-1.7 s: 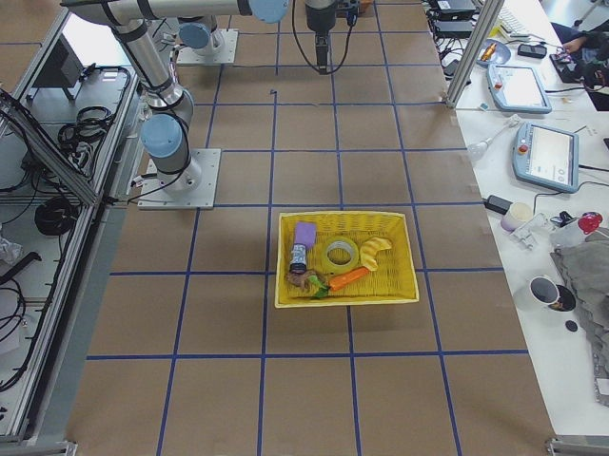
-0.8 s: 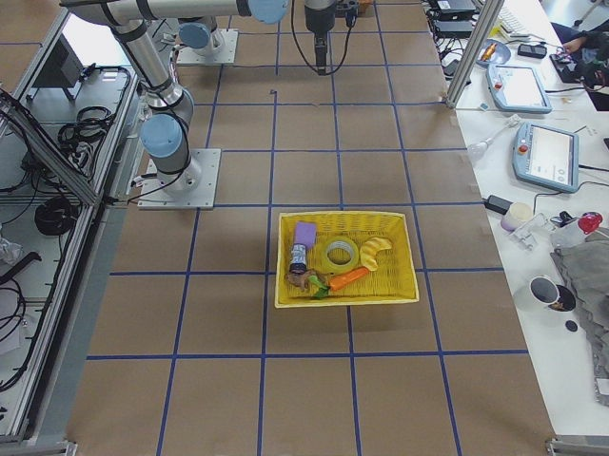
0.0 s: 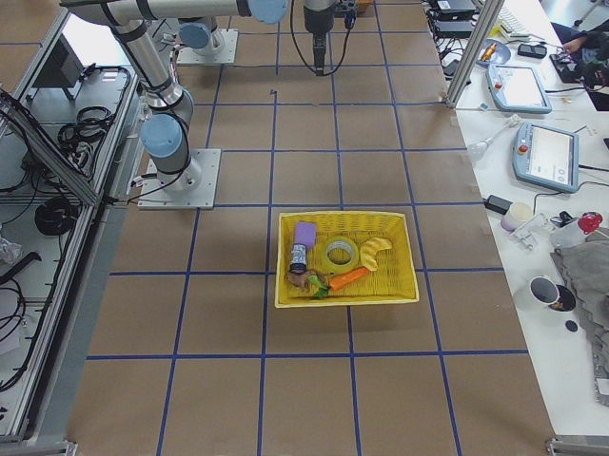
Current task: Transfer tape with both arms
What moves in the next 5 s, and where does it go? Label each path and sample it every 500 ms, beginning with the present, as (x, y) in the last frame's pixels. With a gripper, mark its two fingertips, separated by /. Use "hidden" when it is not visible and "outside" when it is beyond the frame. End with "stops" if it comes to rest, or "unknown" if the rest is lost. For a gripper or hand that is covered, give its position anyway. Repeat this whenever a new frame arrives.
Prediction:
yellow tape roll: (340, 255) (340, 255) (340, 255) (340, 255) (340, 255) (340, 255) (340, 252) (342, 236) (344, 219) (345, 201) (344, 162)
robot's right gripper: (321, 57)/(320, 75) (321, 56)/(320, 75) (322, 57)/(321, 76) (337, 96)/(330, 116) (349, 179)/(338, 201) (351, 223)/(337, 242) (348, 233)/(334, 251) (344, 239)/(335, 251) (346, 236)/(343, 240) (354, 183)/(351, 187) (352, 116)/(348, 120)

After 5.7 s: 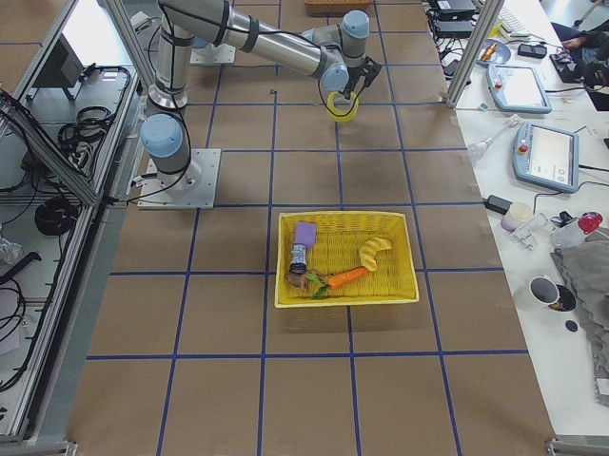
yellow tape roll: (343, 106) (333, 102) (324, 97) (324, 97) (324, 97) (324, 97) (324, 97) (324, 97) (328, 92) (344, 70) hidden
robot's left gripper: outside outside outside outside outside (330, 20)/(330, 30) (329, 61)/(328, 72) (329, 76)/(329, 87) (327, 88)/(327, 94) (342, 66)/(342, 69) (355, 12)/(355, 14)
robot's right gripper: (350, 95)/(347, 99) (340, 91)/(337, 95) (332, 85)/(329, 89) (342, 73)/(334, 87) (355, 88)/(348, 104) (337, 90)/(331, 107) (325, 74)/(320, 93) (321, 76)/(317, 95) (317, 74)/(314, 93) (314, 68)/(313, 86) (313, 66)/(311, 84)

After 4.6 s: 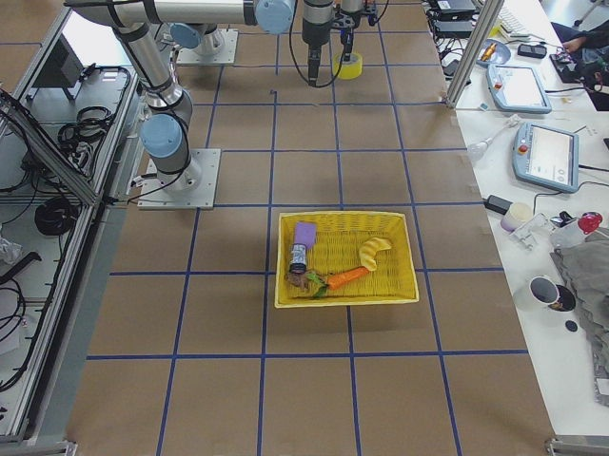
yellow tape roll: (347, 66) hidden hidden hidden hidden hidden (342, 1) (342, 1) (342, 1) hidden hidden
robot's left gripper: (346, 56)/(346, 59) (354, 2)/(354, 4) outside outside outside outside outside outside outside outside outside

